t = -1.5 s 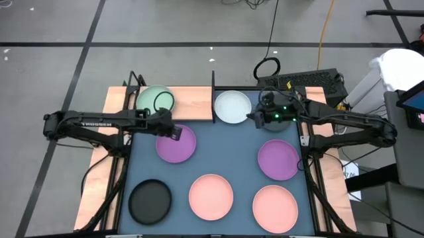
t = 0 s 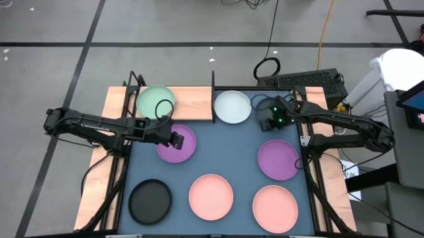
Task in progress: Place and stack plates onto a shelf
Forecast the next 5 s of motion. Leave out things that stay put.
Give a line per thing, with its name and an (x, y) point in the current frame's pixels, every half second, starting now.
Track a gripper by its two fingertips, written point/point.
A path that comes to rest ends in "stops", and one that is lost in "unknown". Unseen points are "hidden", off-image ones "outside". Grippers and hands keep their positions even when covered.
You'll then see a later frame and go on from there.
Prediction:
dark grey plate: (275, 115) (274, 114) (274, 113) (274, 112) (258, 102) (237, 87) (220, 66) (195, 66) (187, 75) (189, 83) (193, 90)
robot's left gripper: (182, 138)/(183, 138) (182, 140)/(183, 141) (182, 140)/(183, 141) (184, 141)/(184, 142) (184, 145)/(184, 146) (174, 134)/(175, 135) (171, 130)/(172, 131) stops
robot's right gripper: (263, 126)/(268, 125) (259, 128)/(264, 124) (264, 128)/(264, 128) (261, 119)/(261, 119) (246, 106)/(246, 106) (227, 95)/(227, 95) (212, 75)/(212, 75) (189, 79)/(189, 79) (182, 90)/(182, 90) (187, 95)/(187, 95) (190, 104)/(190, 104)

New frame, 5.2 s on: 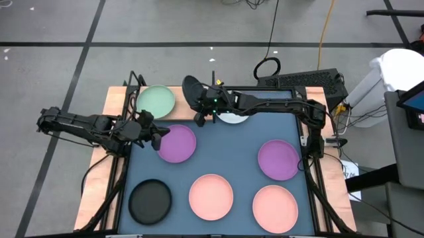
dark grey plate: (194, 93) (193, 94) (193, 95) (194, 96) (195, 97) (195, 97) (195, 99) (198, 100) (201, 102) stops
robot's right gripper: (191, 107)/(191, 107) (191, 107)/(191, 107) (192, 111)/(192, 111) (196, 113)/(196, 113) (198, 115)/(198, 115) (199, 118)/(199, 118) (195, 115)/(195, 115) (198, 118)/(198, 118) (198, 118)/(198, 116) (196, 112)/(197, 108) (220, 115)/(222, 112)

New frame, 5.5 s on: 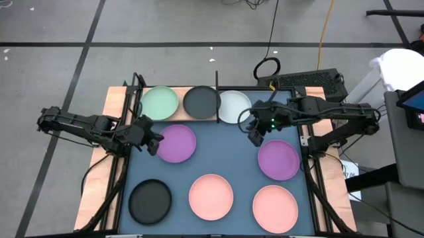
robot's left gripper: (164, 137)/(165, 138) (167, 138)/(167, 139) (169, 137)/(170, 138) (178, 140)/(179, 141) (179, 141)/(180, 142) (182, 141)/(183, 142) stops
robot's right gripper: (246, 128)/(248, 124) (233, 126)/(234, 125) (236, 113)/(236, 112) (235, 109)/(235, 109) (227, 105)/(227, 105) (223, 105)/(223, 105) (223, 105)/(223, 105) (221, 105)/(221, 105) (221, 104)/(221, 104) (220, 103)/(220, 103) (234, 110)/(234, 110)

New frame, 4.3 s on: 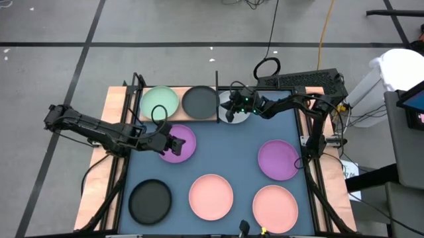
white plate: (233, 107) (233, 107) (233, 107) (233, 107) (233, 107) (233, 107) (233, 107) (233, 107) (233, 107) (234, 107) (243, 106)
robot's left gripper: (185, 141)/(185, 141) (185, 141)/(186, 141) (185, 139)/(185, 140) (184, 143)/(185, 144) (179, 147)/(180, 147) (178, 149)/(179, 150) (177, 148)/(178, 149) (177, 148)/(178, 148) (180, 148)/(181, 149) stops
robot's right gripper: (220, 104)/(220, 104) (226, 107)/(226, 107) (240, 115)/(240, 115) (244, 128)/(244, 128) (243, 124)/(243, 124) (243, 126)/(244, 125) (239, 123)/(241, 119) (241, 119)/(243, 115) (233, 123)/(233, 119) (235, 125)/(235, 122) (240, 122)/(240, 122)

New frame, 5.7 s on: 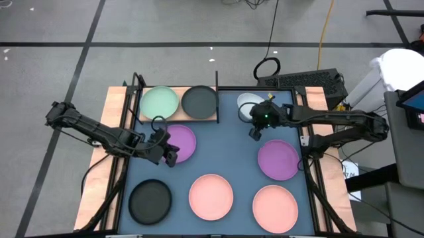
white plate: (252, 108) (238, 87) (223, 66) (215, 56) (197, 64) (187, 80) (184, 90) (188, 93) (193, 95) (197, 97) (199, 99)
robot's left gripper: (179, 149)/(179, 150) (176, 152)/(177, 153) (176, 152)/(177, 153) (176, 152)/(177, 153) (176, 152)/(177, 153) (176, 156)/(177, 157) stops
robot's right gripper: (248, 120)/(248, 120) (235, 97)/(235, 97) (217, 86)/(217, 86) (210, 78)/(210, 78) (195, 86)/(195, 86) (185, 101)/(185, 101) (185, 107)/(185, 106) (192, 108)/(192, 108) (196, 113)/(196, 113) (200, 114)/(200, 114) (201, 115)/(201, 114)

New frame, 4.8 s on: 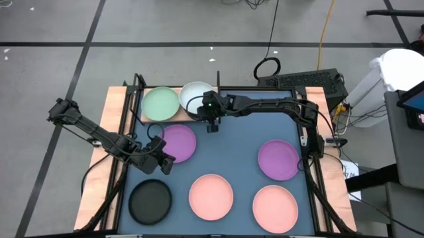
robot's left gripper: (175, 159)/(175, 159) (175, 159)/(175, 159) (175, 159)/(176, 160) (171, 177)/(172, 178) (159, 203)/(159, 211) (149, 214)/(148, 224) (134, 210)/(132, 221) (127, 212)/(122, 228) (126, 211)/(121, 227) (137, 196)/(137, 210) (145, 175)/(146, 186)
robot's right gripper: (200, 114)/(200, 114) (202, 115)/(201, 112) (199, 115)/(199, 112) (219, 126)/(220, 122) (236, 141)/(237, 138) (249, 159)/(249, 155) (255, 166)/(255, 162) (252, 170)/(251, 167) stops

